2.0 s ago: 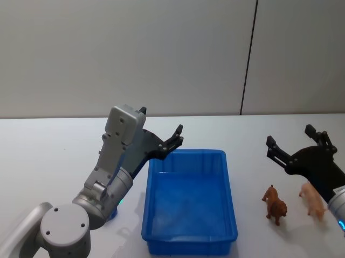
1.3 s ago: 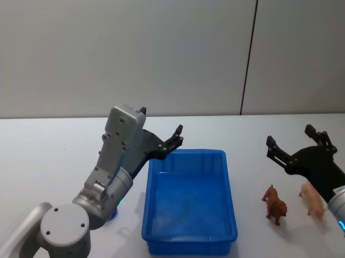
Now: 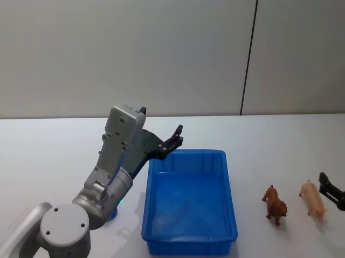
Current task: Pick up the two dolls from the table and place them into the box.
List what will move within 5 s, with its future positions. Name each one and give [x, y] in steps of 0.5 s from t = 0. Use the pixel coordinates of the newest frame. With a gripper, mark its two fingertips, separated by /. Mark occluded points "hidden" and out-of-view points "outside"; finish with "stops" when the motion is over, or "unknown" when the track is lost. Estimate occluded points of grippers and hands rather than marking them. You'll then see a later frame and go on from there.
pink toy pig: [313, 200] [313, 200] [313, 200] [312, 198] [312, 194] [309, 176] [307, 159] [305, 141] [278, 127] [234, 135] [215, 148]
robot's right gripper: [322, 175]/outside [319, 190]/outside [304, 200]/[338, 192] [294, 200]/[327, 194] [296, 199]/[316, 195] [300, 197]/[312, 195] [303, 177]/[316, 175] [296, 147]/[309, 144] [269, 135]/[281, 131] [227, 141]/[238, 136] [207, 160]/[217, 153]

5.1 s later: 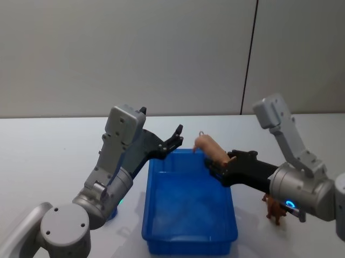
pink toy pig: [213, 150] [222, 161] [223, 163] [218, 167] [210, 188] [184, 218] stops
robot's right gripper: [208, 162]/[218, 155] [217, 171]/[227, 165] [219, 173]/[228, 166] [214, 174]/[224, 168] [210, 177]/[225, 166] [205, 180]/[231, 162] [230, 160]/[259, 146] [284, 182]/[316, 173] [312, 200]/outside [309, 204]/[343, 192] [292, 211]/[324, 198]

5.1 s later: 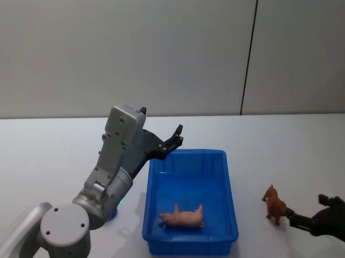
pink toy pig: [183, 218] [183, 218] [183, 218] [183, 218] [183, 218] [183, 218] [183, 218] [183, 218] [183, 218] [182, 211] [181, 208]
brown toy lion: [275, 205] [275, 205] [275, 205] [269, 204] [263, 203] [262, 195] [256, 180] [237, 170] [218, 161] [197, 216] [190, 224]
robot's right gripper: [288, 211]/[319, 198] [267, 213]/[296, 198] [256, 212]/[286, 198] [250, 209]/[277, 197] [255, 206]/[268, 200] [255, 201]/[267, 195] [256, 172]/[269, 166] [237, 149]/[250, 142] [212, 158]/[224, 151] [193, 181]/[215, 168] [199, 171]/[227, 155]

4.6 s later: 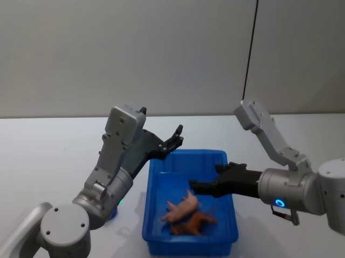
round blue toy: [107, 210] [107, 210] [107, 210] [107, 210] [107, 210] [107, 210] [107, 209] [107, 208] [105, 207] [103, 206] [112, 186]
robot's left gripper: [145, 107]/[179, 124] [145, 107]/[179, 124] [146, 109]/[180, 127] [129, 129]/[163, 145] [105, 159]/[139, 172] [97, 181]/[129, 190] [100, 187]/[129, 196] [93, 197]/[122, 206] [91, 199]/[116, 207] [95, 200]/[111, 205] [97, 182]/[110, 186]
robot's right gripper: [191, 183]/[215, 168] [205, 165]/[233, 150] [246, 144]/[277, 133] [300, 130]/[335, 124] [334, 123]/outside [344, 121]/outside outside stops

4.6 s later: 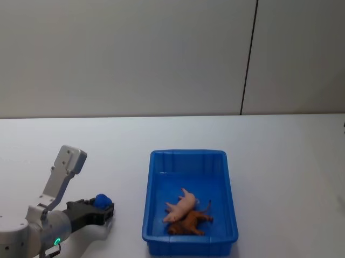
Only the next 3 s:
round blue toy: [102, 205] [115, 181] [127, 156] [150, 144] [182, 161] [202, 189] [205, 187]
robot's left gripper: [96, 198]/[111, 203] [98, 174]/[111, 179] [119, 146]/[129, 150] [149, 134]/[156, 137] [183, 137]/[190, 143] [196, 138]/[211, 150] [181, 125]/[203, 141]

